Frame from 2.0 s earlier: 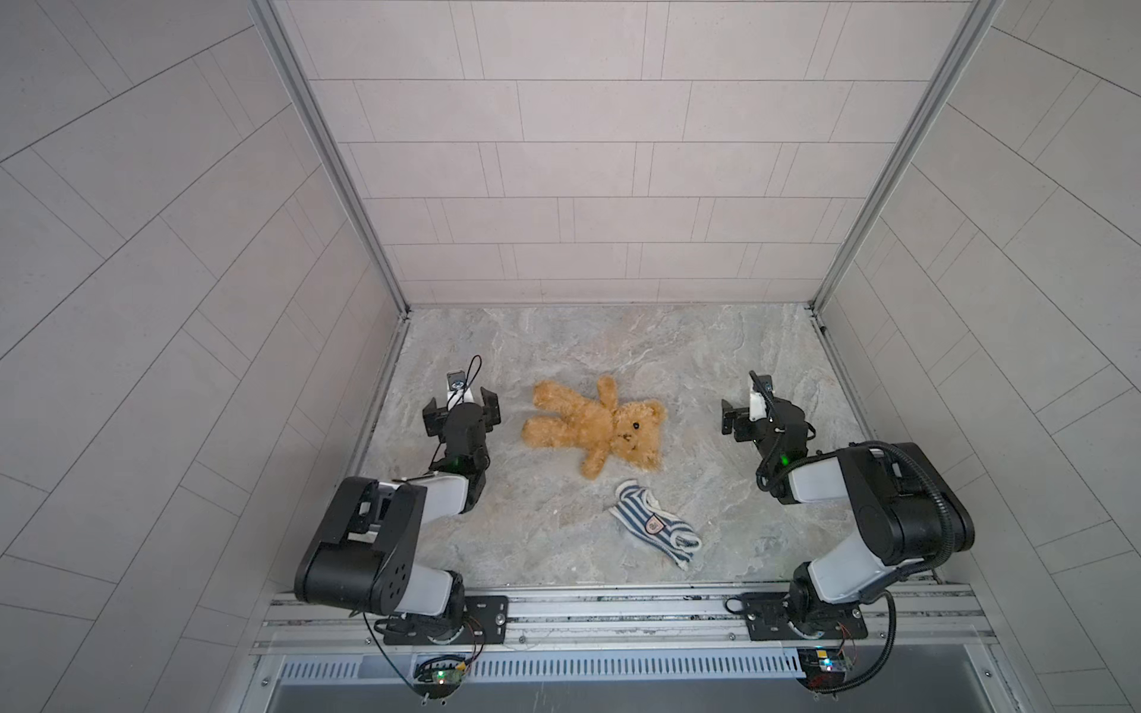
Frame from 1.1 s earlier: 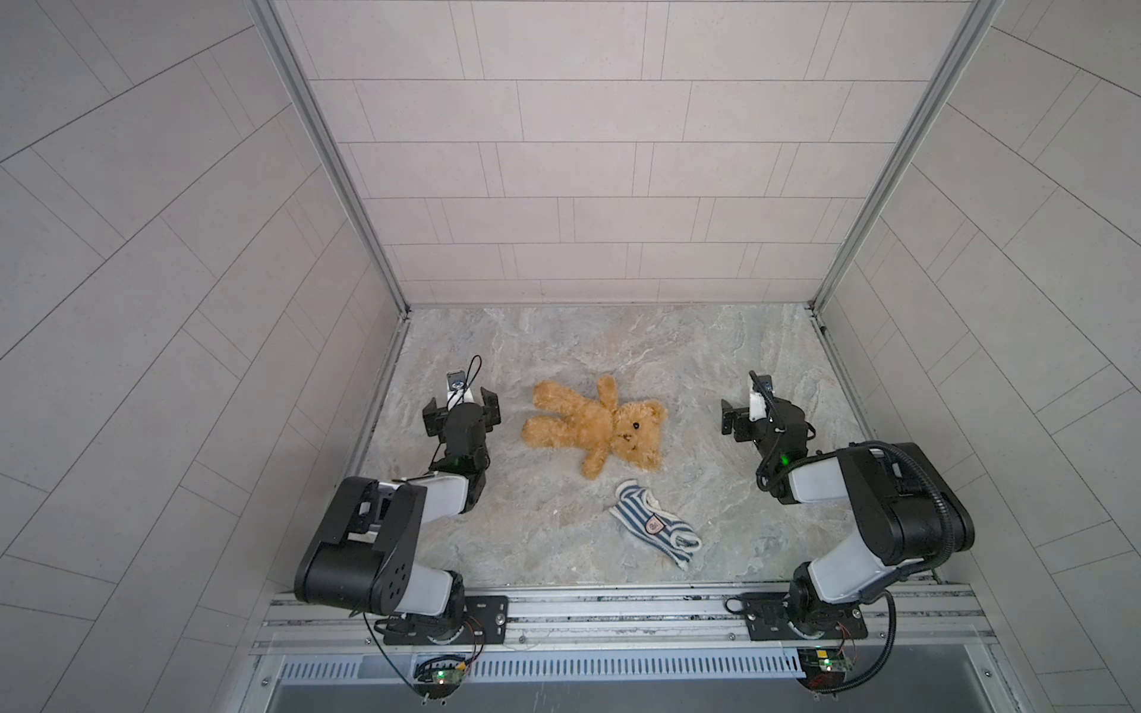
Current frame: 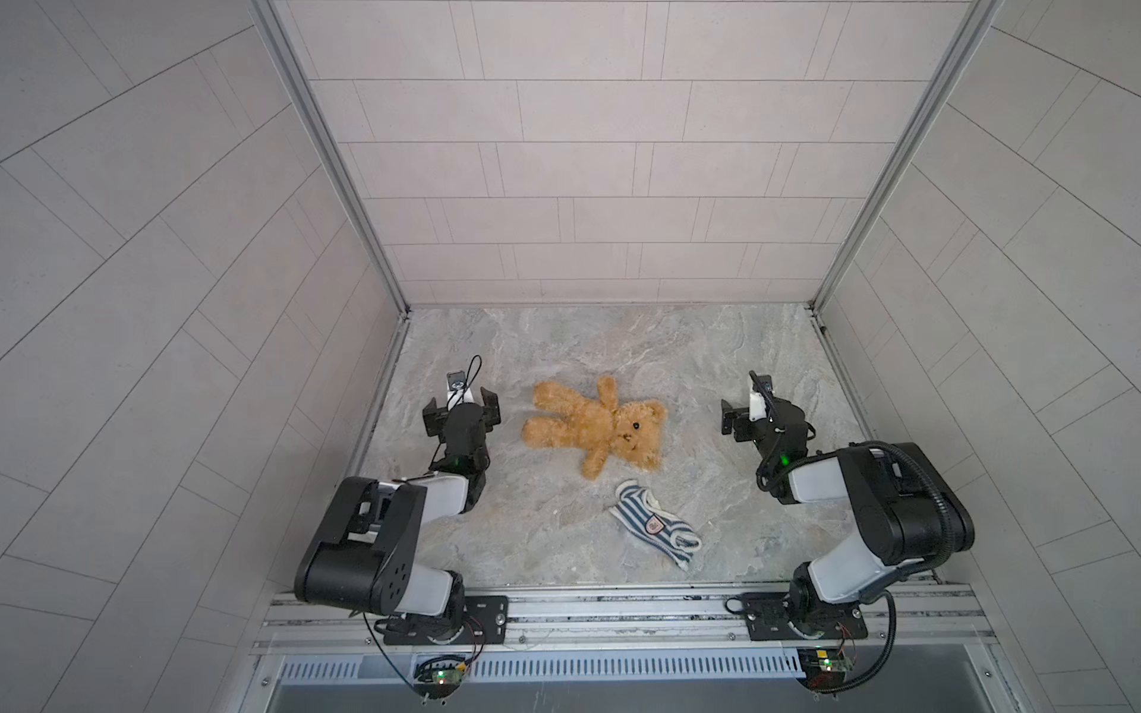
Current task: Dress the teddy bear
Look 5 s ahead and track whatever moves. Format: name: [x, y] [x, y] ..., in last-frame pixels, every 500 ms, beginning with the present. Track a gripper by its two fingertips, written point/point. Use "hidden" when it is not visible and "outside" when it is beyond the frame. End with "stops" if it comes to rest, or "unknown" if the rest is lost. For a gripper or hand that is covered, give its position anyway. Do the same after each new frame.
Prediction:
left gripper: [433, 399]/[485, 389] [433, 399]/[485, 389] [432, 398]/[484, 387] [428, 394]/[483, 381] [473, 400]/[520, 392] [582, 417]/[603, 422] [603, 405]/[629, 414] [578, 398]/[600, 405] [570, 412]/[586, 418] [592, 428]/[604, 435] [590, 428]/[601, 433]
right gripper: [724, 403]/[756, 380] [724, 403]/[756, 380] [727, 400]/[761, 379] [736, 394]/[772, 376] [733, 402]/[765, 389] [707, 448]/[721, 433] [706, 478]/[717, 462] [705, 472]/[714, 455] [706, 465]/[717, 448] [701, 471]/[710, 453] [701, 474]/[710, 456]

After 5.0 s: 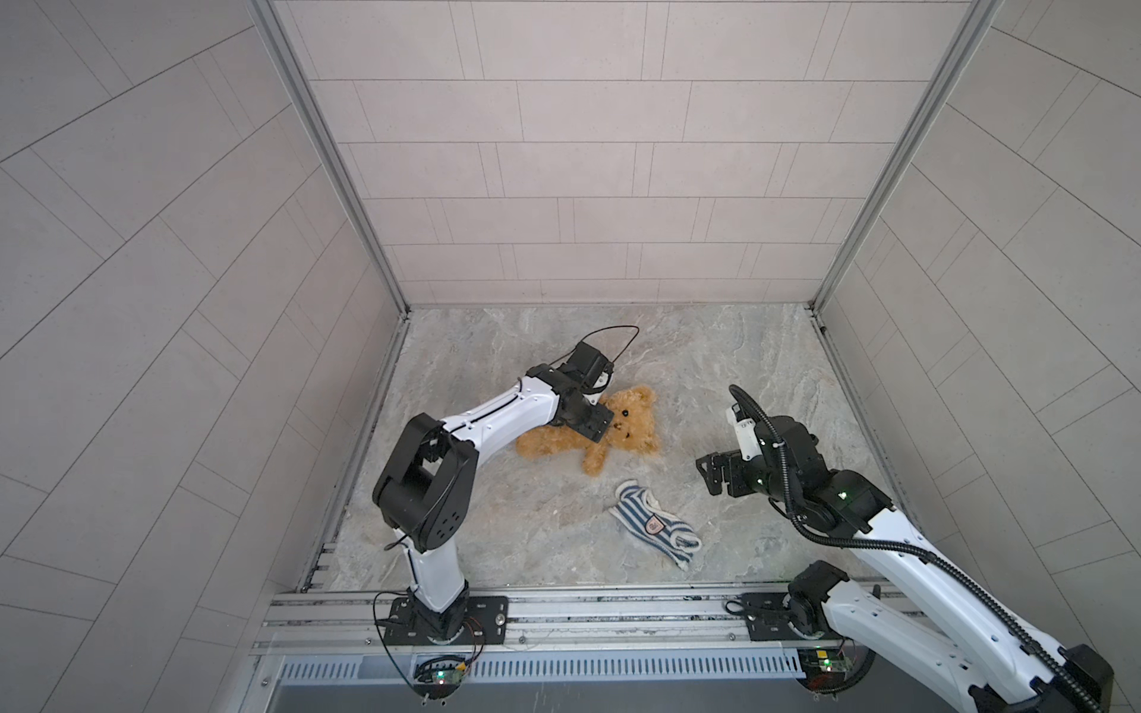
brown teddy bear: [592, 424] [596, 420] [571, 424] [539, 434] [527, 439] [524, 442] [528, 455] [558, 486] [565, 488] [564, 485] [546, 478]
blue and white striped sweater: [656, 524] [656, 524] [656, 524] [656, 524] [655, 524] [653, 518] [655, 490] stops
left gripper: [590, 428]/[601, 433] [589, 425]/[599, 429] [565, 428]/[573, 431] [530, 436]/[536, 441] [515, 441]/[520, 446] [511, 446]/[517, 451] [515, 461]/[521, 466] [542, 492]/[547, 497] [553, 497]/[558, 503] [551, 496]/[557, 501] [532, 487]/[538, 492]
right gripper: [701, 474]/[710, 456] [701, 477]/[710, 459] [683, 504]/[680, 484] [663, 518]/[653, 497] [651, 514]/[642, 496] [648, 502]/[645, 494] [652, 478]/[650, 470] [656, 468]/[654, 461] [670, 469]/[660, 447] [658, 499]/[648, 479] [652, 497]/[645, 486]

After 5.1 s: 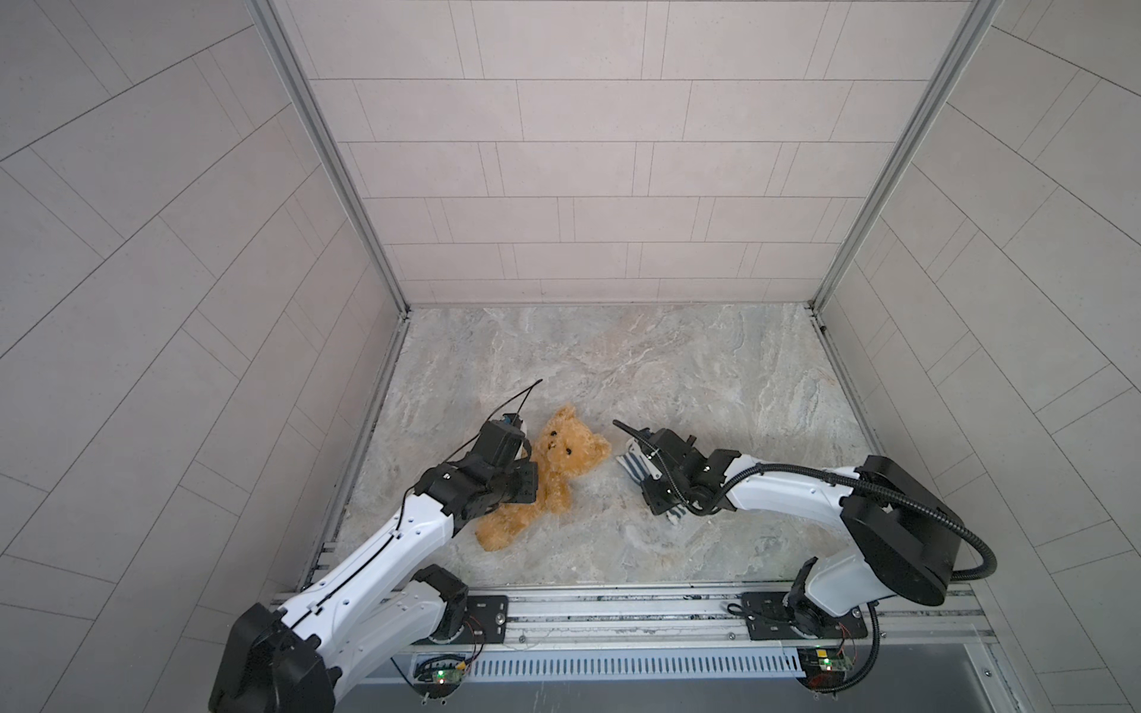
brown teddy bear: [542, 476] [545, 488] [575, 523] [585, 531] [587, 528] [581, 522] [576, 515] [570, 508] [567, 494] [564, 481] [564, 471]
blue and white striped sweater: [654, 481] [653, 472] [647, 474] [640, 481] [638, 479] [635, 476] [631, 471] [620, 460] [607, 444] [594, 428] [590, 421]
left gripper: [528, 485]/[533, 490] [530, 496]/[535, 502] [556, 528]/[561, 533] [569, 529]/[575, 534] [572, 524]/[578, 529] [567, 519]/[572, 524] [562, 515]/[567, 520] [560, 508]/[565, 513] [554, 494]/[560, 498] [549, 479]/[556, 483] [547, 470]/[553, 474]
right gripper: [651, 496]/[645, 487] [658, 488]/[653, 481] [665, 487]/[661, 478] [658, 482]/[653, 477] [649, 494]/[645, 488] [642, 499]/[640, 494] [633, 503]/[631, 497] [620, 492]/[619, 487] [605, 481]/[604, 476] [590, 470]/[588, 465] [586, 459]/[585, 454]

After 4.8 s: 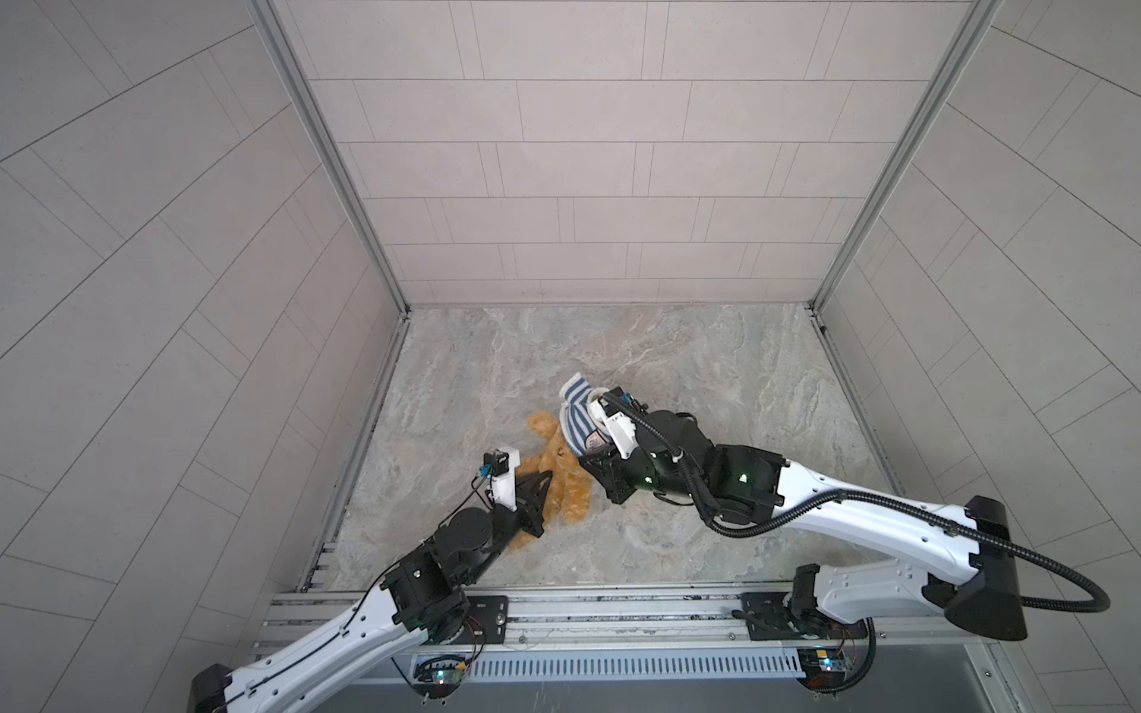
brown teddy bear: [562, 472] [567, 469] [570, 467] [573, 467] [575, 470] [581, 474] [599, 466] stops
blue and white striped sweater: [587, 419] [595, 425] [606, 434] [609, 444] [605, 456] [607, 468] [626, 462] [634, 461] [633, 468] [629, 474] [626, 476]
left gripper: [546, 471]/[553, 474] [548, 469]/[554, 473] [551, 470]/[557, 473] [553, 471]/[558, 475] [553, 473]/[558, 477] [552, 477]/[559, 483] [546, 470]/[570, 482] [558, 465]/[582, 475] [585, 463]/[596, 470] [594, 460]/[599, 465] [589, 454]/[593, 458]
right gripper: [581, 463]/[579, 458] [594, 452]/[593, 447] [611, 437]/[610, 431] [610, 435]/[608, 430] [603, 445]/[601, 439] [604, 456]/[602, 451] [626, 458]/[624, 452] [636, 460]/[634, 455] [634, 467]/[633, 462] [632, 473]/[631, 468] [631, 477]/[630, 472]

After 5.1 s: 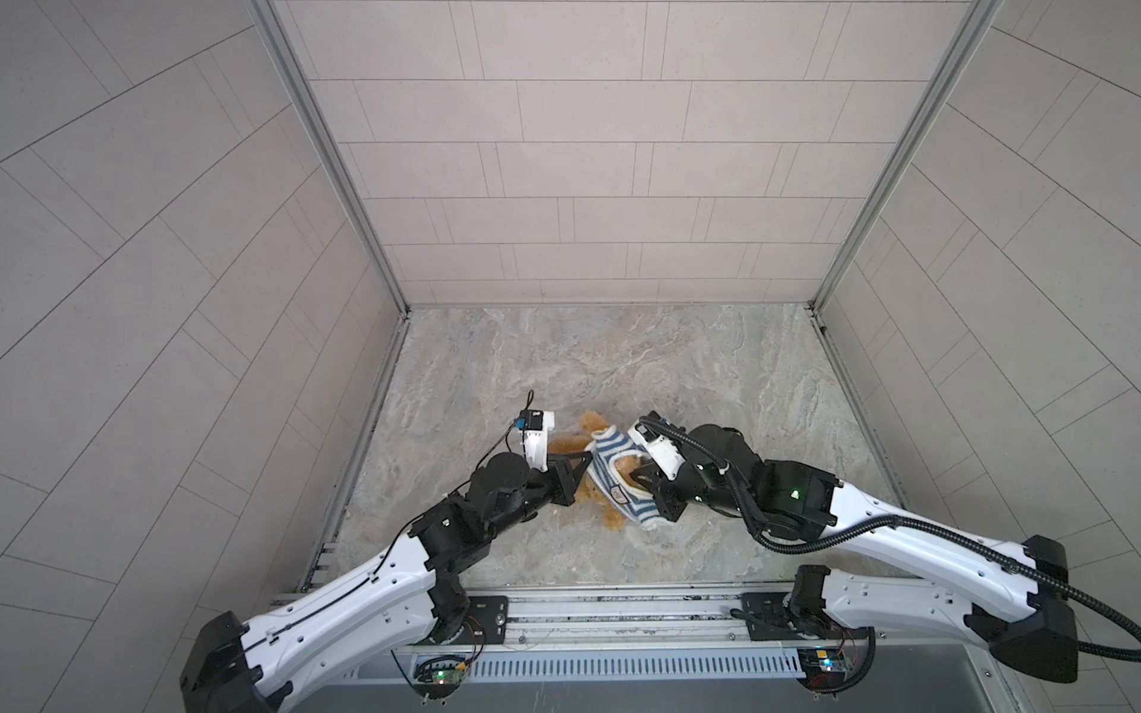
brown teddy bear: [604, 467] [607, 471] [606, 456] [610, 437] [611, 437] [622, 446] [633, 451] [644, 456] [647, 455] [644, 455] [638, 442]
blue and white striped sweater: [626, 476] [623, 480] [622, 463] [620, 446] [622, 446] [633, 453] [641, 463] [649, 472] [654, 467] [651, 462] [644, 449]
left gripper: [588, 453]/[592, 456] [585, 460]/[589, 464] [589, 463]/[595, 467] [594, 472]/[606, 476] [606, 469]/[611, 472] [611, 481]/[617, 485] [611, 486]/[616, 489] [610, 490]/[615, 494] [620, 478]/[624, 483] [622, 474]/[626, 485] [617, 488]/[631, 497]
right gripper: [631, 478]/[629, 472] [633, 481]/[631, 475] [635, 461]/[635, 456] [635, 446]/[636, 440] [635, 446]/[636, 440] [642, 455]/[644, 449] [651, 462]/[653, 456] [660, 469]/[663, 463] [661, 463]/[665, 458] [660, 458]/[663, 453] [651, 449]/[654, 444]

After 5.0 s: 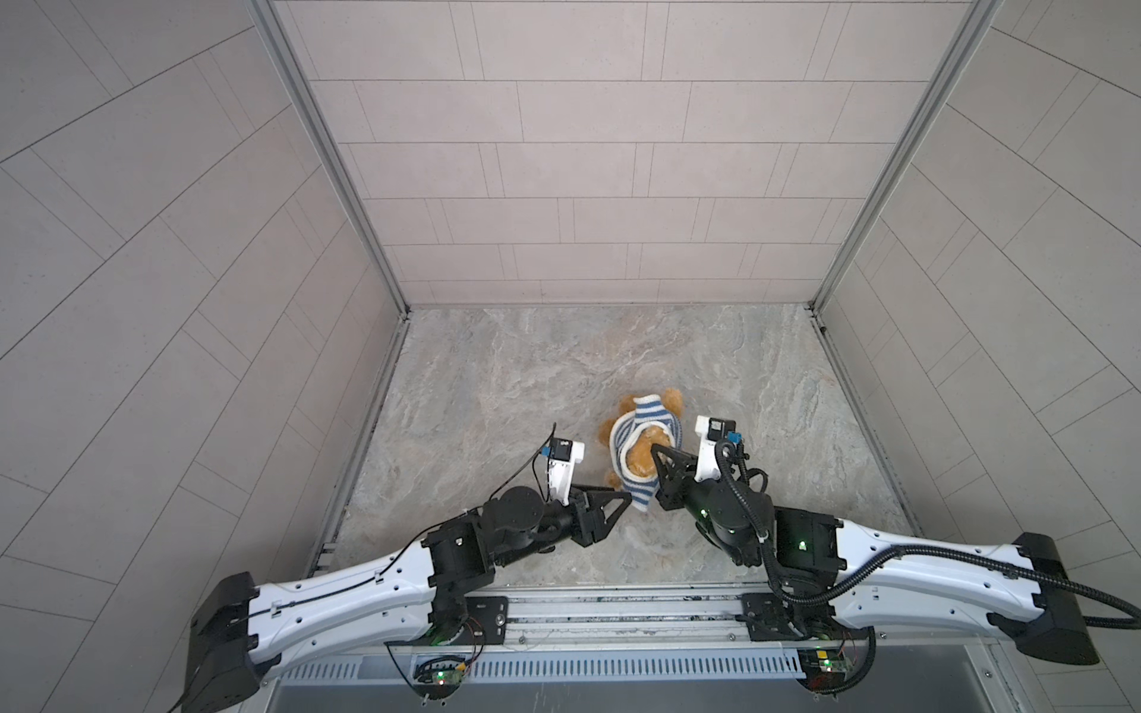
brown teddy bear: [638, 442] [632, 439] [631, 437] [629, 428] [636, 428] [622, 435] [631, 451] [620, 465] [620, 470] [615, 475] [610, 485]
blue and white striped sweater: [644, 449] [636, 442] [635, 440] [636, 439] [641, 437] [633, 438] [638, 451] [628, 469] [623, 476] [618, 478] [610, 485]
left gripper: [617, 488]/[631, 497] [630, 493]/[640, 499] [634, 491]/[641, 496] [628, 487]/[635, 491] [616, 478]/[622, 482] [608, 487]/[613, 490] [592, 487]/[610, 496] [579, 446]/[603, 460] [600, 438]/[613, 448] [596, 431]/[600, 436] [585, 430]/[588, 433]
right gripper: [651, 449]/[654, 444] [643, 443]/[647, 439] [642, 443]/[646, 439] [644, 447]/[647, 442] [648, 446]/[652, 442] [642, 449]/[645, 444] [649, 447]/[653, 442] [640, 465]/[642, 460] [634, 474]/[636, 469] [631, 477]/[633, 472] [624, 488]/[626, 483]

